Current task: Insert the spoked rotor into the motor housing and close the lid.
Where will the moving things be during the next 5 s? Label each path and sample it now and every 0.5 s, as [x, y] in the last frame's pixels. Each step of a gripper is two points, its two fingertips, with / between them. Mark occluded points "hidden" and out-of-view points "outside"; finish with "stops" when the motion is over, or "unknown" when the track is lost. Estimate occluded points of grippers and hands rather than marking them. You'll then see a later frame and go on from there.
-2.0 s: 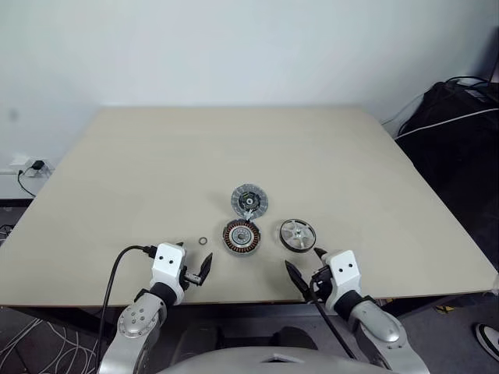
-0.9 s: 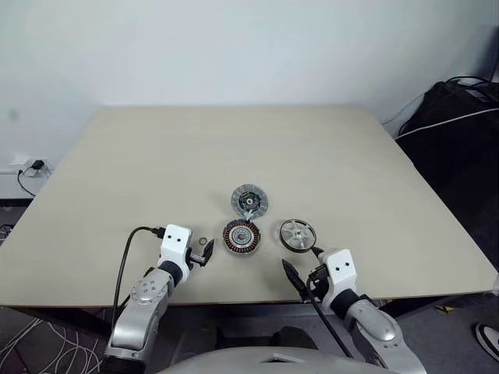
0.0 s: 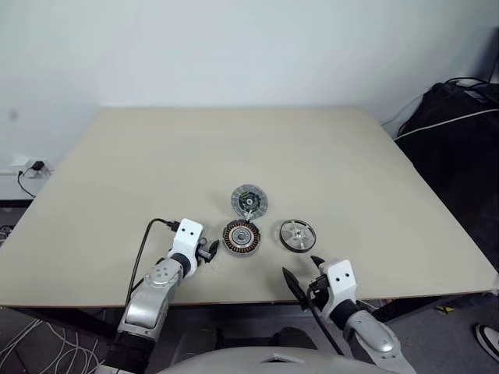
small metal ring: [203, 241] [203, 242] [218, 226] hidden hidden hidden [242, 235] stops
left gripper: [196, 235]/[219, 240] [200, 240]/[207, 242] [215, 222]/[221, 225] [240, 228]/[244, 231] [246, 233]/[250, 236] [245, 228]/[251, 232] [234, 212]/[242, 216] [185, 225]/[188, 224] [181, 231]/[184, 231] [187, 231]/[190, 231] [203, 248]/[207, 248]
right gripper: [282, 267]/[311, 256] [282, 261]/[310, 249] [284, 263]/[312, 251] [282, 260]/[311, 249] [277, 260]/[308, 249] [274, 256]/[305, 245] [273, 252]/[301, 243] [257, 229]/[264, 223] [250, 239]/[253, 235] [245, 237]/[248, 234] [242, 237]/[246, 234]

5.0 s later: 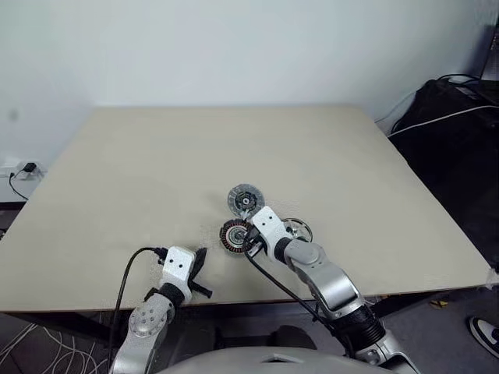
left gripper: [203, 248]/[207, 248] [209, 254]/[212, 254] [212, 255]/[215, 256] [213, 256]/[216, 257] [214, 256]/[217, 257] stops

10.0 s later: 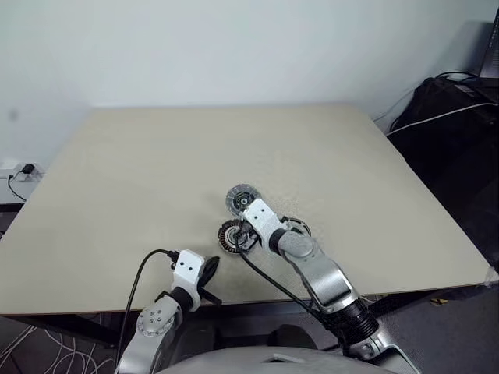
round lid with circuit board: [246, 201] [246, 201] [246, 201] [246, 201] [246, 201] [243, 201] [236, 202] stops
right gripper: [238, 235]/[241, 231] [235, 233]/[239, 230] [235, 235]/[238, 231] [233, 235]/[237, 231] [232, 235]/[235, 231] [231, 236]/[234, 231] [229, 239]/[233, 230] [225, 242]/[230, 229] [227, 244]/[232, 228] [226, 242]/[232, 226] [226, 239]/[233, 228]

